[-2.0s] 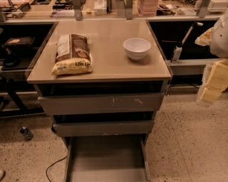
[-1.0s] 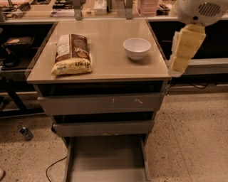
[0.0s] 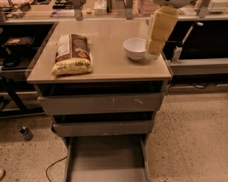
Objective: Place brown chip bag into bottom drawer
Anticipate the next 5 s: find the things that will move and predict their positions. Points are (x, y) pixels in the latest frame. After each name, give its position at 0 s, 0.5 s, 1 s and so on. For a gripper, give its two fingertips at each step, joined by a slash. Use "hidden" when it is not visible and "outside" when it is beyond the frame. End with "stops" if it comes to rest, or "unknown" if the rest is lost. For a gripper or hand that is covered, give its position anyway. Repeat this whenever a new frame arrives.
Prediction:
robot gripper: (151, 57)/(150, 0) (115, 44)/(117, 0) (74, 32)/(81, 0) (69, 35)/(77, 0) (64, 41)/(72, 1) (60, 44)/(68, 3) (55, 48)/(64, 9) (55, 55)/(64, 18) (59, 62)/(68, 27) (63, 69)/(71, 35) (66, 74)/(73, 40)

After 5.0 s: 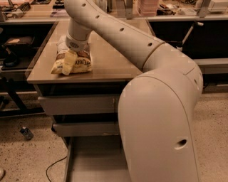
brown chip bag: (72, 55) (72, 55) (72, 55) (73, 54) (73, 54) (73, 58) (74, 63) (72, 75) (73, 79) (77, 101) (80, 122)
robot gripper: (66, 74)/(73, 40) (66, 71)/(73, 44) (67, 69)/(72, 49) (68, 68)/(72, 53) (69, 66)/(72, 58) (70, 68)/(72, 61) (71, 70)/(73, 63) (70, 83)/(72, 76) (71, 88)/(73, 80) (74, 108)/(77, 101) (77, 128)/(80, 121)

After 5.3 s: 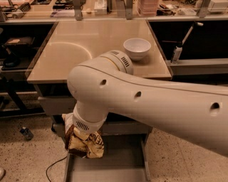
brown chip bag: (83, 136) (82, 145) (81, 153) (81, 159) (82, 158) (83, 157) (84, 157) (85, 157) (86, 158) (87, 160) (89, 161)
robot gripper: (79, 141)/(82, 134) (79, 148)/(81, 142) (78, 155)/(81, 150) (78, 160)/(80, 155) (79, 159)/(81, 155) (80, 158)/(82, 154) (81, 158)/(83, 154) (82, 158)/(83, 154) (83, 159)/(85, 155) (85, 160)/(87, 156) (87, 161)/(88, 158)

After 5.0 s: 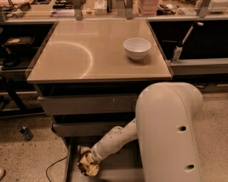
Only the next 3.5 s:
brown chip bag: (89, 161) (91, 159) (94, 158) (97, 157) (99, 156) (100, 155) (99, 158) (97, 164)
robot gripper: (87, 161)/(88, 158) (90, 160)/(91, 156) (93, 159)/(94, 155) (96, 157)/(97, 154) (98, 156)/(99, 152) (99, 155)/(100, 152) (96, 156)/(100, 149) (93, 158)/(99, 146)

